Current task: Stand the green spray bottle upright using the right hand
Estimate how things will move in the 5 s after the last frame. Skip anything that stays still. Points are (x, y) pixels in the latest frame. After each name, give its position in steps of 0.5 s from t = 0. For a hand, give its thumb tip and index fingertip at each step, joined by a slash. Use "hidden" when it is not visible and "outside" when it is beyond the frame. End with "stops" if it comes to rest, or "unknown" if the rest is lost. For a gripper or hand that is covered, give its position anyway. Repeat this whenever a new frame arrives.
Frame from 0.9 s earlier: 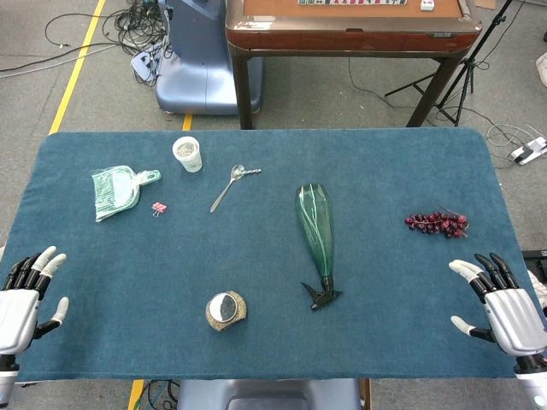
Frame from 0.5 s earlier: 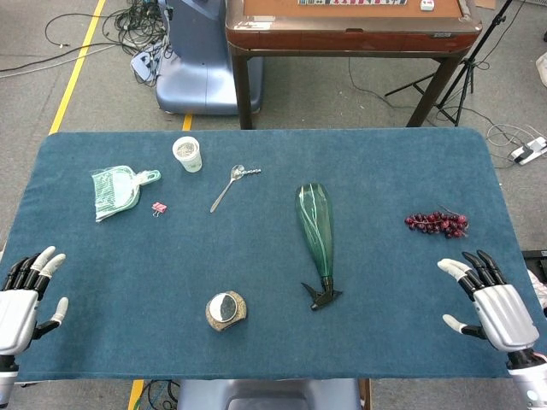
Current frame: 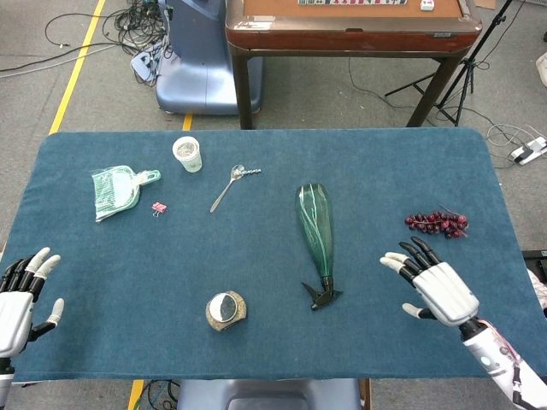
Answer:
green spray bottle: (317, 238) (317, 238) (316, 238) (311, 234) (306, 231) (307, 229) (309, 227) (309, 225) (314, 223) (314, 225) (313, 228)
left robot hand: (61, 301)/(59, 257) (56, 303)/(54, 260) (55, 304)/(53, 261) (50, 305)/(47, 262) (47, 305)/(43, 263) stops
right robot hand: (404, 306)/(381, 261) (366, 287)/(335, 254) (340, 274)/(313, 251) (316, 271)/(287, 251) (302, 266)/(276, 252) (299, 262)/(281, 252) (297, 255)/(282, 241) (297, 242)/(291, 223) (312, 227)/(308, 208) (316, 225)/(311, 209) (316, 236)/(309, 205)

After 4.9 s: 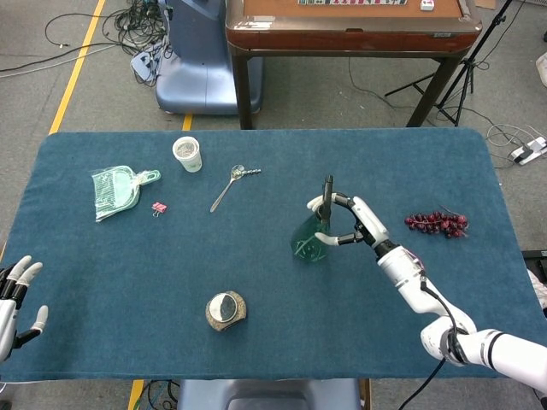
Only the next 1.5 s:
right robot hand: (316, 235)/(309, 207) (317, 242)/(310, 196) (324, 247)/(323, 187) (349, 254)/(345, 198)

